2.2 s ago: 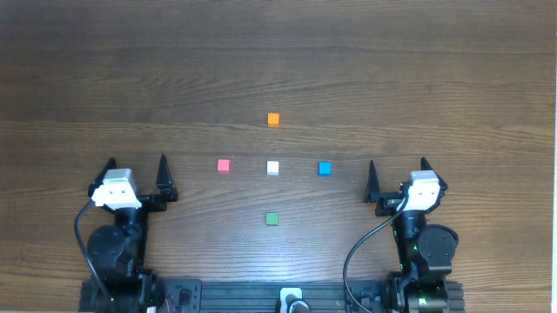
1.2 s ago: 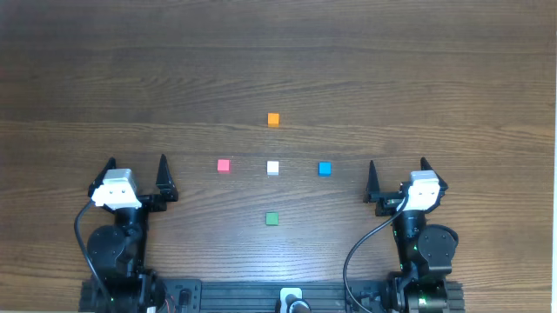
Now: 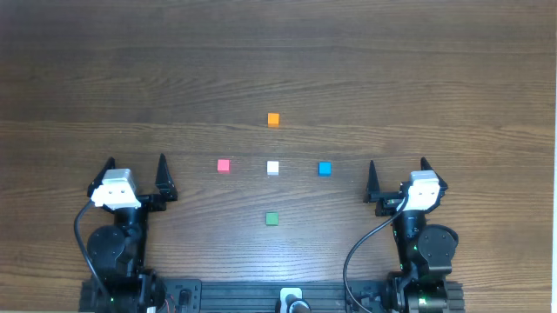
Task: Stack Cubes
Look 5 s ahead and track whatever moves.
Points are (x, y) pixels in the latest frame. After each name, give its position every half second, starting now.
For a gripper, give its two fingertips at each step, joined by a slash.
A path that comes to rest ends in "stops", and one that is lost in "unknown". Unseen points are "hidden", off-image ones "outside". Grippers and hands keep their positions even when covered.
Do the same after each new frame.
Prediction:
robot's left gripper: (115, 159)/(162, 156) (110, 168)/(159, 165) (143, 142)/(185, 140) (191, 142)/(230, 141) (205, 157)/(244, 156) (207, 165)/(244, 162) (207, 166)/(242, 164) (209, 167)/(240, 164) (213, 167)/(236, 165) (218, 166)/(230, 165) (230, 162)/(238, 162)

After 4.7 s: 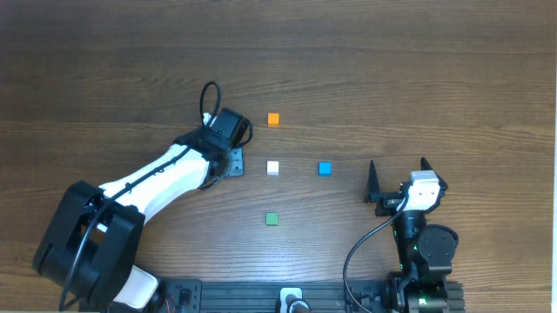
robot's left gripper: (222, 163)/(227, 163) (248, 148)/(256, 148) (270, 159)/(278, 159) (268, 164)/(276, 164) (270, 164)/(277, 164) (270, 163)/(278, 163) (269, 163)/(279, 163) (262, 163)/(285, 162) (261, 106)/(286, 103) (263, 121)/(286, 120) (270, 121)/(282, 120)

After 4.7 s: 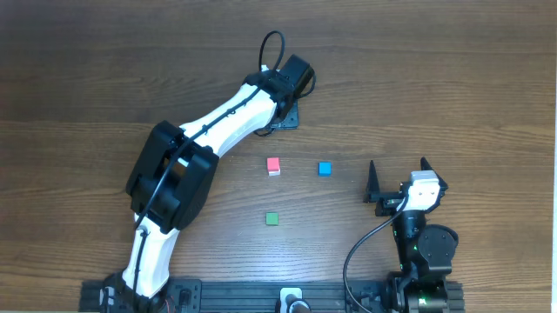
robot's left gripper: (265, 121)/(285, 120) (272, 121)/(280, 120) (274, 126)/(282, 125) (278, 148)/(287, 148) (271, 158)/(280, 157) (272, 158)/(281, 157) (272, 160)/(280, 159) (272, 160)/(280, 159) (272, 160)/(280, 158) (270, 162)/(279, 161) (260, 164)/(288, 160)

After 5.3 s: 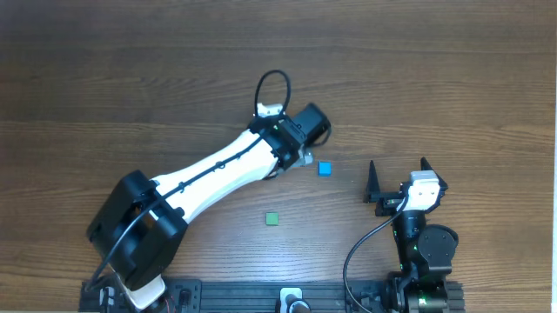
robot's left gripper: (256, 157)/(295, 149) (206, 92)/(245, 74) (147, 71)/(192, 55) (109, 139)/(157, 135) (123, 151)/(171, 154) (129, 156)/(175, 160) stops
robot's right gripper: (373, 163)/(420, 160) (373, 163)/(420, 160) (373, 163)/(420, 160) (374, 163)/(420, 160) (373, 163)/(420, 160) (373, 163)/(420, 160) (374, 163)/(420, 160) (373, 161)/(420, 156) (369, 158)/(416, 149) (337, 152)/(372, 136) (278, 196)/(313, 183)

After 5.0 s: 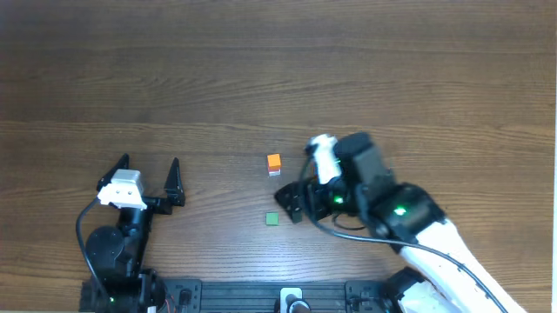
robot's right gripper: (278, 196)/(313, 183) (262, 226)/(302, 214) (254, 224)/(295, 220) (255, 224)/(294, 225) (256, 223)/(290, 224) (263, 222)/(283, 223) (266, 222)/(280, 222) (269, 222)/(277, 222) (278, 217)/(284, 217) (276, 159)/(282, 159) (271, 159)/(277, 159)

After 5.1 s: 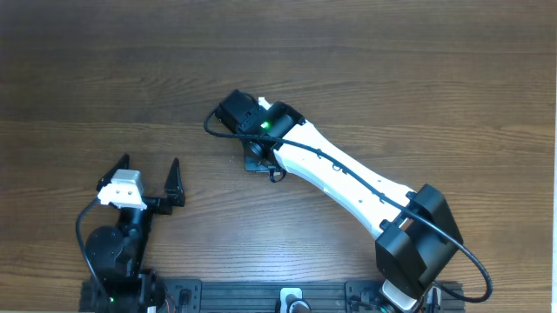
robot's right gripper: (270, 160)/(276, 160) (272, 159)/(278, 159) (271, 160)/(277, 160) (271, 160)/(277, 160) (271, 160)/(277, 160) (254, 162)/(293, 160) (259, 141)/(304, 140) (313, 138)/(357, 142) (312, 165)/(350, 168) (310, 170)/(343, 171) (313, 169)/(337, 170)

